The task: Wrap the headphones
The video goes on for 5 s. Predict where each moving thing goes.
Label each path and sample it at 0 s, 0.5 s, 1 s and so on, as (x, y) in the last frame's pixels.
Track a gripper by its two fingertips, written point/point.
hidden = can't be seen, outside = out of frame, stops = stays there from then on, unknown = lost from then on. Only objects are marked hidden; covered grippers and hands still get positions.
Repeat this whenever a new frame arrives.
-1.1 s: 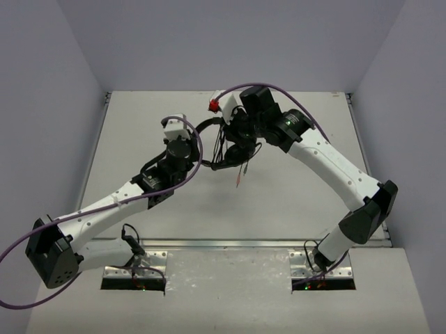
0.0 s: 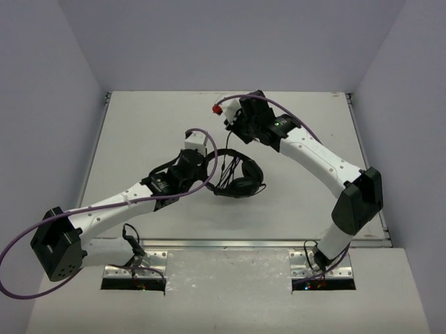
black headphones with cable: (234, 174) (232, 172) (234, 169) (240, 148) (225, 127) (205, 128) (182, 128) (158, 118) (145, 113) stops
robot's left gripper: (206, 163)/(207, 163) (202, 161)/(203, 161) (207, 153)/(208, 153) (221, 129)/(221, 129) (206, 107)/(207, 107) (194, 108)/(194, 109) (161, 109)/(162, 110) (133, 114)/(134, 114) (122, 110)/(125, 110) (116, 115)/(134, 109) (69, 91)/(88, 72)
robot's right gripper: (238, 131)/(239, 130) (252, 143)/(252, 143) (244, 144)/(245, 143) (243, 143)/(248, 139) (242, 153)/(255, 147) (267, 157)/(285, 159) (264, 175)/(279, 174) (260, 184)/(273, 180) (257, 188)/(269, 185) (254, 190)/(267, 186) (276, 167)/(299, 165)

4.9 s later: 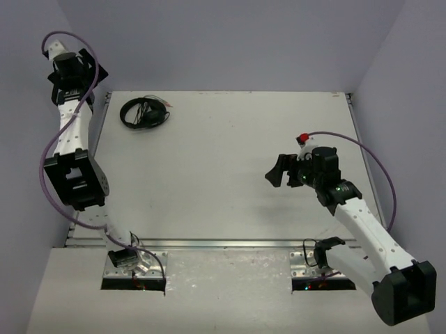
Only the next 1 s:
robot's left gripper: (78, 86)/(98, 71) (86, 140)/(109, 122) (107, 161)/(130, 146)
robot's right gripper: (266, 175)/(286, 173) (293, 169)/(319, 166) (300, 177)/(327, 174)

